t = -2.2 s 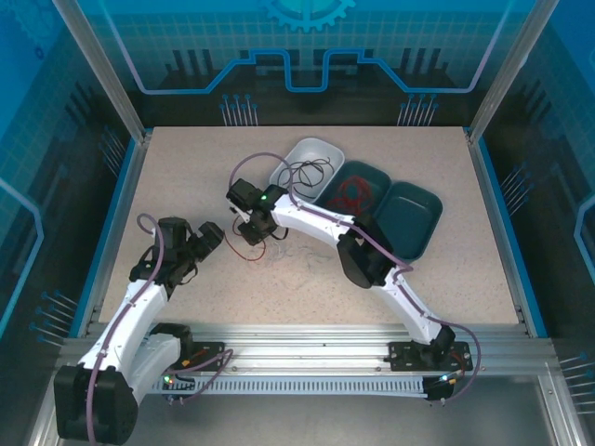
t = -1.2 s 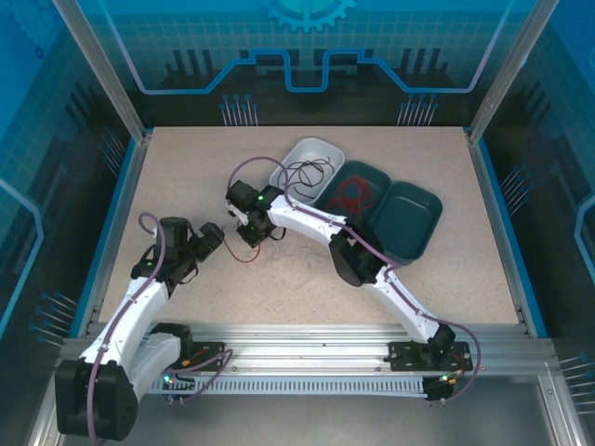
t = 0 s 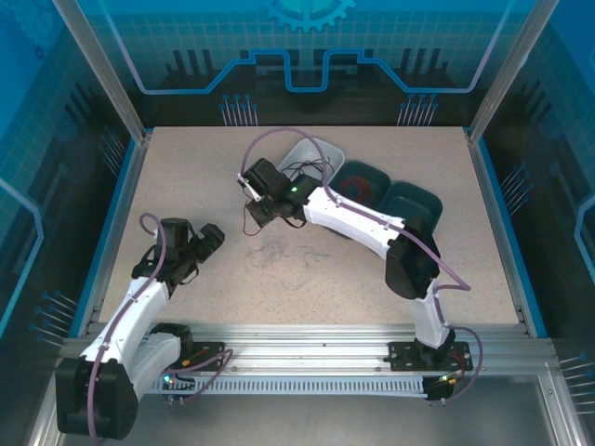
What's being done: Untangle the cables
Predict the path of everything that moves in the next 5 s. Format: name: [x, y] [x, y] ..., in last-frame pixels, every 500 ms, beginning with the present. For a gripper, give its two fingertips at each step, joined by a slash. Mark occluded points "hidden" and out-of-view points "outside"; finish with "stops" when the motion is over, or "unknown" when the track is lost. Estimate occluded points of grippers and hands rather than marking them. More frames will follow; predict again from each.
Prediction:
red cable: [255, 213] [294, 208] [336, 202] [345, 202] stops
robot's left gripper: [194, 257]/[217, 236] [195, 256]/[218, 235] [197, 255]/[219, 233] [198, 255]/[220, 233] [198, 255]/[220, 233] [198, 255]/[220, 234] [207, 251]/[228, 231] [232, 251]/[255, 237] [245, 250]/[271, 240] [251, 244]/[276, 236] [260, 242]/[279, 240]
robot's right gripper: [260, 207]/[261, 207] [288, 190]/[289, 190] [349, 184]/[350, 184] [359, 185]/[360, 184] [354, 197]/[354, 197] [350, 198]/[358, 198] [335, 197]/[346, 195] [309, 244]/[342, 234] [303, 273]/[336, 269] [301, 279]/[322, 278] [315, 277]/[318, 277]

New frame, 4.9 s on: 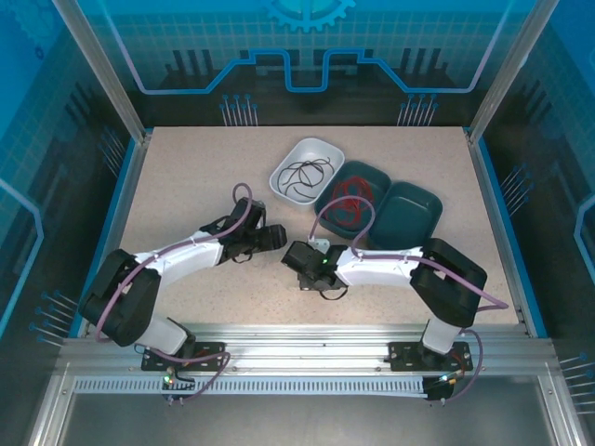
white cable: [300, 260] [311, 259] [331, 255] [364, 239] [403, 221] [398, 209] [407, 200] [414, 208] [411, 219] [407, 228] [408, 228]
white cable: [271, 252] [264, 253] [259, 254] [253, 255] [249, 257] stops
white cable: [267, 251] [261, 254] [257, 255] [250, 257] [246, 259] stops
robot's left gripper: [259, 241]/[281, 237] [260, 244]/[263, 244] [253, 242]/[253, 242] [246, 243]/[246, 243] [242, 244]/[243, 244] [239, 242]/[259, 239] [229, 236]/[260, 231] [225, 232]/[257, 227] [224, 233]/[256, 227] [223, 235]/[255, 230] [217, 236]/[248, 227]
robot's right gripper: [311, 277]/[316, 277] [333, 267]/[334, 267] [366, 262]/[367, 262] [391, 249]/[392, 250] [419, 227]/[420, 227] [418, 204]/[419, 204] [420, 192]/[421, 193] [421, 206]/[421, 206] [413, 214]/[415, 215] [401, 222]/[411, 224] [384, 214]/[399, 215]

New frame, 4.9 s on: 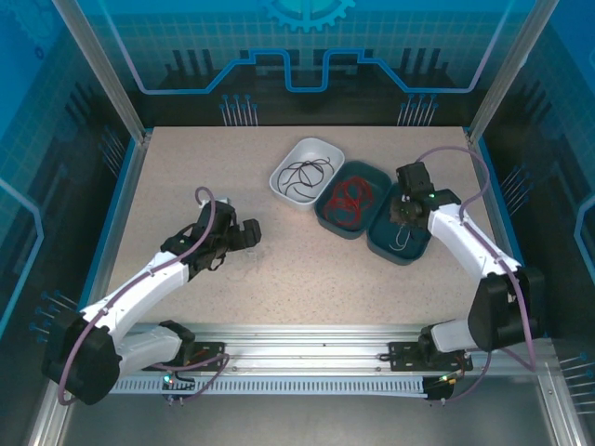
white cable: [246, 258] [246, 258] [246, 258] [249, 258] [283, 255] [291, 255] [292, 255] [292, 256] [294, 253] [299, 250] [305, 246]
white cable: [244, 261] [244, 261] [244, 261] [247, 260] [279, 258] [287, 258] [286, 259] [286, 259] [283, 254] [277, 250] [269, 248]
robot's left gripper: [220, 235]/[252, 229] [198, 249]/[226, 232] [193, 253]/[220, 234] [192, 254]/[220, 236] [210, 248]/[236, 232] [239, 252]/[262, 245] [258, 251]/[273, 248] [271, 253]/[276, 252] [266, 248]/[266, 248] [227, 234]/[227, 234] [199, 238]/[199, 238]
robot's right gripper: [396, 214]/[411, 216] [317, 224]/[330, 222] [252, 248]/[262, 244] [258, 252]/[259, 251] [297, 244]/[298, 244] [305, 246]/[306, 246] [302, 249]/[303, 249] [303, 249]/[303, 249] [309, 249]/[310, 249] [329, 245]/[330, 245] [358, 237]/[359, 237]

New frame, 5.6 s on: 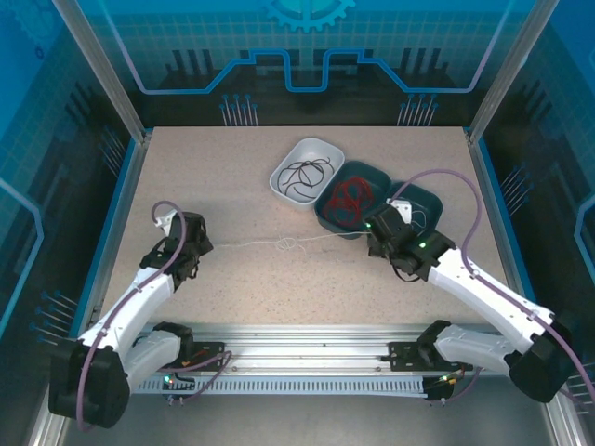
white cable: [313, 242] [348, 246] [357, 247] [381, 249] [439, 249] [398, 232] [349, 218] [332, 217] [324, 213] [316, 210] [311, 208]
white cable: [260, 245] [256, 249] [253, 250] [242, 254] [186, 243] [203, 237] [240, 241] [266, 248] stops
robot's left gripper: [193, 240]/[193, 239] [183, 249]/[183, 248] [177, 249]/[178, 249] [166, 254]/[166, 254] [162, 252]/[162, 252] [199, 235]/[199, 234] [240, 245]/[240, 245] [262, 249]/[268, 245] [266, 237]/[279, 231] [294, 228]/[301, 226] [299, 230]/[304, 233]
robot's right gripper: [387, 237]/[387, 237] [414, 243]/[415, 243] [425, 244]/[426, 244] [448, 244]/[449, 245] [465, 248]/[465, 249] [413, 218]/[414, 219] [363, 199]/[363, 199] [347, 198]/[347, 198] [339, 195]/[340, 195] [334, 191]/[334, 191] [327, 187]/[327, 187]

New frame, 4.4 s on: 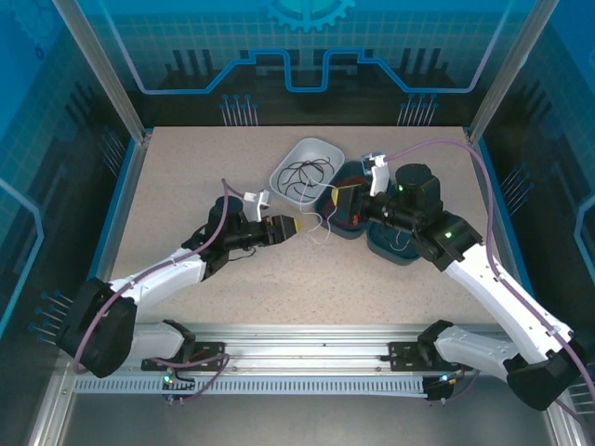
white cable: [317, 210] [311, 208] [312, 205] [322, 202] [337, 198] [352, 193] [374, 194] [398, 197] [406, 195] [401, 205] [398, 213]
robot's left gripper: [292, 228]/[300, 226] [298, 230]/[303, 233] [302, 230]/[304, 231] [280, 220]/[281, 220] [254, 220]/[270, 223] [256, 220]/[279, 228] [249, 220]/[274, 225] [246, 222]/[272, 225] stops
robot's right gripper: [334, 192]/[335, 192] [328, 188]/[328, 188] [324, 185]/[325, 185] [355, 183]/[355, 183] [380, 186]/[381, 186] [389, 165]/[389, 165] [413, 139]/[414, 139] [432, 144]/[432, 145] [432, 150]/[433, 150] [424, 183]/[425, 184] [418, 205]/[418, 205]

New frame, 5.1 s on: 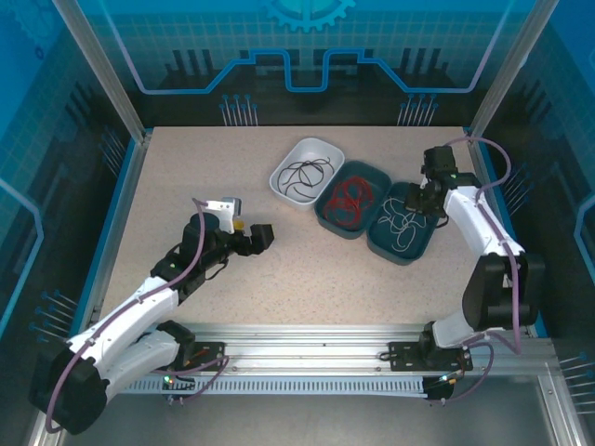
white cable: [266, 248] [266, 248] [266, 248] [266, 248] [266, 248] [266, 248] [266, 248] [266, 248] [266, 248] [282, 227] [299, 204]
robot's left gripper: [244, 224]/[271, 227] [242, 225]/[269, 227] [239, 228]/[267, 228] [238, 228]/[266, 228] [229, 232]/[257, 226] [207, 246]/[232, 229] [201, 252]/[224, 232] stops
robot's right gripper: [415, 207]/[416, 207] [409, 218]/[412, 219] [410, 206]/[433, 213] [402, 194]/[440, 200] [349, 196]/[388, 191] [276, 228]/[299, 214] [254, 238]/[267, 227] [262, 246]/[270, 240] [267, 242]/[267, 241] [270, 217]/[271, 216] [293, 200]/[294, 200]

